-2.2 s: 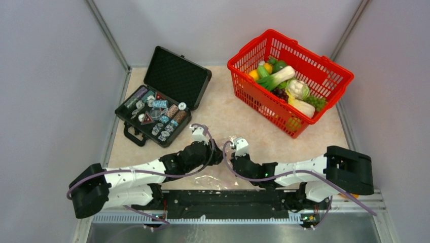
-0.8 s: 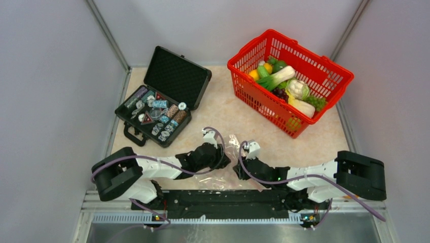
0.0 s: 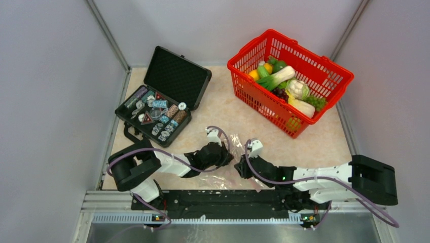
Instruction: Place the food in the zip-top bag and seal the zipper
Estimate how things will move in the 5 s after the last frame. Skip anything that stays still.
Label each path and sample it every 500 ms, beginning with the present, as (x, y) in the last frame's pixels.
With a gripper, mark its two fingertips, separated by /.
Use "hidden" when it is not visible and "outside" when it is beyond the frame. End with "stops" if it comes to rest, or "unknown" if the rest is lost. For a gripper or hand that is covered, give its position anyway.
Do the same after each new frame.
clear zip-top bag: (224, 168) (224, 168) (224, 168) (221, 165) (219, 162) (216, 154) (219, 138) (224, 126) (220, 126) (216, 124) (214, 124)
robot's left gripper: (232, 157)/(233, 157) (233, 156)/(233, 156) (232, 157)/(233, 157) (229, 154)/(236, 154) (226, 149)/(233, 150) (230, 151)/(232, 151) (227, 128)/(227, 128) (230, 125)/(230, 125) (224, 123)/(224, 123) (218, 112)/(218, 112) (217, 110)/(217, 110)
robot's right gripper: (235, 164)/(238, 163) (236, 161)/(242, 159) (239, 161)/(241, 160) (237, 157)/(237, 157) (237, 146)/(237, 146) (236, 142)/(236, 142) (238, 136)/(239, 136) (237, 131)/(241, 131) (248, 125)/(249, 125) (238, 124)/(247, 123) (282, 72)/(295, 74)

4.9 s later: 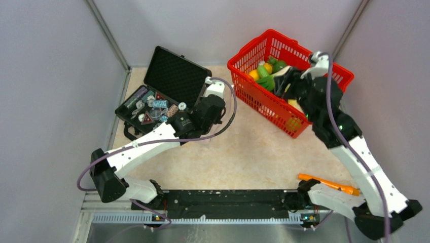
bok choy with white stem: (277, 78) (277, 78) (277, 78) (276, 80) (278, 79) (282, 81) (278, 89) (265, 115) (253, 137) (250, 142) (250, 147)
robot's left gripper: (216, 110)/(216, 110) (223, 114)/(223, 114) (224, 115)/(224, 115) (224, 115)/(224, 115) (224, 115)/(224, 115) (224, 115)/(224, 115) (223, 114)/(223, 114) (226, 117)/(226, 117) (227, 117)/(227, 117) (227, 117)/(227, 117) (231, 119)/(231, 119)
robot's right gripper: (275, 76)/(289, 78) (280, 80)/(293, 86) (280, 67)/(293, 77) (283, 71)/(291, 77) (295, 57)/(304, 63) (305, 53)/(315, 59) (294, 54)/(304, 57) (258, 74)/(264, 72) (234, 111)/(238, 107) (230, 116)/(234, 113) (231, 122)/(237, 121)

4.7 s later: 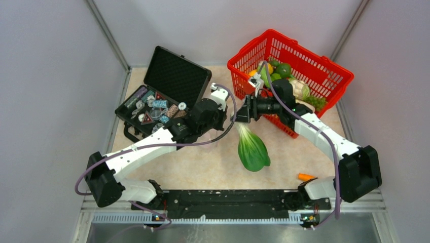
clear zip-top bag: (213, 128) (212, 134) (211, 138) (211, 140) (211, 140) (211, 140) (210, 140) (210, 137) (210, 133) (216, 127) (221, 119)
bok choy with white stem: (251, 145) (248, 148) (249, 161) (247, 168) (246, 168) (247, 168) (249, 169) (246, 165) (242, 160) (241, 151) (242, 139)
robot's left gripper: (226, 117)/(226, 117) (233, 122)/(233, 122) (233, 135)/(233, 135) (233, 144)/(233, 144) (233, 143)/(233, 143) (233, 143)/(233, 143) (233, 143)/(233, 143) (227, 137)/(227, 137) (230, 141)/(230, 141) (232, 143)/(232, 143) (237, 140)/(237, 140)
robot's right gripper: (231, 119)/(235, 116) (232, 123)/(239, 122) (235, 136)/(243, 136) (235, 144)/(246, 143) (241, 148)/(254, 146) (239, 165)/(253, 163) (244, 163)/(248, 162) (239, 162)/(241, 161) (237, 160)/(239, 161) (233, 150)/(234, 152) (237, 132)/(241, 136)

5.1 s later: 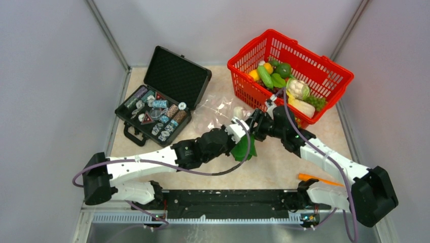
clear zip-top bag: (220, 118) (219, 125) (223, 125) (227, 112) (213, 110) (217, 128) (221, 131) (222, 122) (232, 114) (237, 110) (235, 103)
bok choy with white stem: (243, 137) (226, 136) (227, 131) (230, 120) (215, 118) (219, 134) (221, 138) (221, 130) (233, 123) (235, 119) (233, 115)
robot's left gripper: (237, 137)/(237, 137) (226, 123)/(226, 123) (227, 110)/(227, 110) (227, 102)/(227, 102) (210, 85)/(210, 85) (227, 119)/(227, 119) (229, 108)/(229, 108) (225, 104)/(225, 104) (231, 93)/(231, 93) (240, 94)/(240, 94) (240, 93)/(240, 93)
robot's right gripper: (236, 128)/(243, 133) (242, 127)/(251, 128) (241, 128)/(250, 128) (248, 110)/(248, 110) (232, 96)/(232, 96) (243, 114)/(243, 114) (242, 118)/(255, 116) (246, 123)/(257, 119) (228, 141)/(240, 136) (231, 132)/(240, 132) (236, 129)/(236, 129)

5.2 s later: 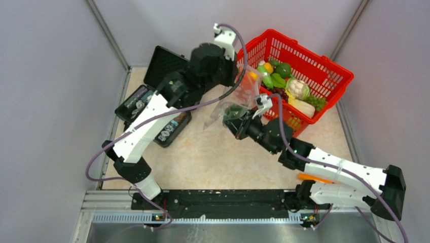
clear zip-top bag: (234, 101) (211, 126) (213, 131) (217, 136) (217, 137) (217, 137) stops
bok choy with white stem: (232, 114) (214, 131) (216, 139) (218, 142) (218, 144) (218, 144) (218, 144) (218, 144) (218, 143) (217, 141) (216, 139)
round green mango: (282, 69) (282, 69) (282, 69) (282, 69) (283, 70) (284, 70) (285, 70) (285, 69) (286, 69) (266, 92) (239, 116)
robot's left gripper: (238, 72)/(238, 72) (223, 100)/(223, 100) (220, 107)/(220, 107) (228, 120)/(228, 120) (231, 121)/(231, 121) (231, 120)/(231, 120) (230, 120)/(230, 120) (230, 120)/(230, 120) (228, 120)/(228, 120) (227, 115)/(227, 115) (228, 114)/(228, 114)
robot's right gripper: (224, 120)/(224, 120) (211, 137)/(219, 132) (256, 114)/(268, 112) (287, 67)/(301, 71) (277, 74)/(293, 78) (279, 67)/(294, 72) (279, 71)/(290, 75) (281, 68)/(293, 71) (282, 65)/(293, 66) (264, 97)/(271, 94) (234, 119)/(240, 114)

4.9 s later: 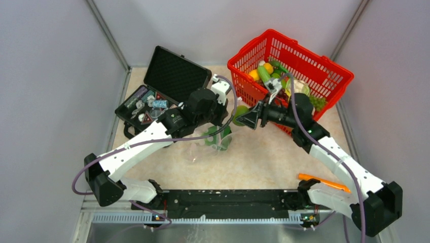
round green mango: (241, 115) (232, 120) (227, 120) (220, 123) (212, 128) (211, 130) (211, 133) stops
light green cucumber: (265, 76) (265, 76) (265, 76) (265, 76) (265, 76) (265, 76) (265, 76) (265, 77) (268, 75) (275, 65) (281, 58)
robot's left gripper: (228, 114)/(228, 114) (228, 115)/(228, 115) (226, 113)/(226, 113) (214, 104)/(214, 104) (217, 106)/(217, 106) (220, 109)/(220, 109) stops
robot's right gripper: (236, 118)/(243, 112) (228, 121)/(238, 117) (220, 115)/(234, 109) (222, 109)/(235, 103) (252, 90)/(270, 87) (277, 70)/(292, 72) (263, 64)/(274, 65) (258, 74)/(269, 73) (259, 77)/(267, 76) (265, 74)/(272, 74) (274, 64)/(282, 64)

